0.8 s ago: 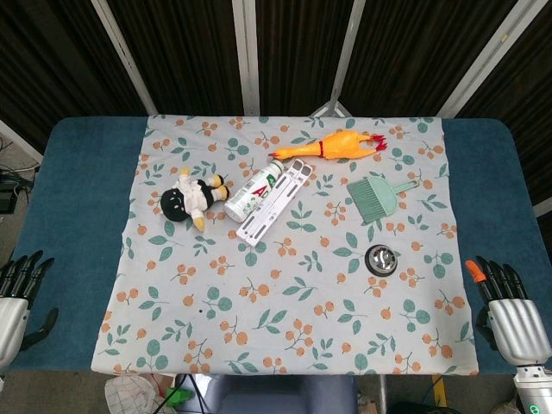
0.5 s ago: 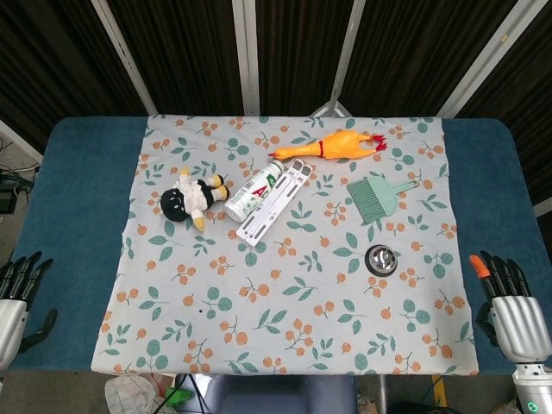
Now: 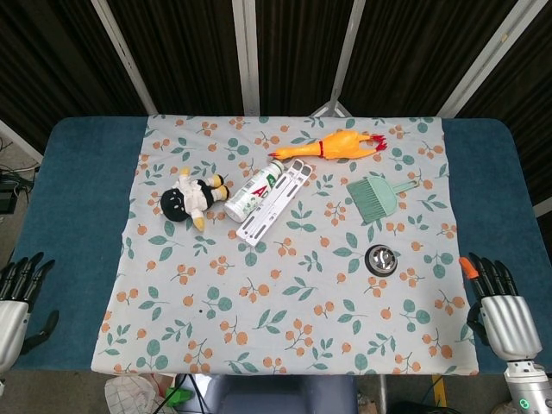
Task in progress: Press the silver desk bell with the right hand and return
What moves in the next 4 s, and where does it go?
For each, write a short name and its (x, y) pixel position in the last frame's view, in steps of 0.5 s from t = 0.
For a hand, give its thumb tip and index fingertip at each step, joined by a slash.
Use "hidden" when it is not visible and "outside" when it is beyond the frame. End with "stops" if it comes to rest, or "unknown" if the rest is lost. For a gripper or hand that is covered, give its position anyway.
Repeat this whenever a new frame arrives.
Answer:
left robot hand: (56, 312)/(41, 254) (53, 310)/(37, 253) (48, 309)/(32, 252) (47, 307)/(30, 251) (49, 307)/(33, 251) (51, 308)/(35, 252) stops
right robot hand: (477, 303)/(462, 259) (421, 279)/(401, 241) (379, 264)/(360, 230) (371, 259)/(355, 231) (368, 261)/(354, 235) (367, 261)/(352, 234) (396, 250)/(379, 212) (450, 282)/(433, 236) (497, 316)/(481, 267)

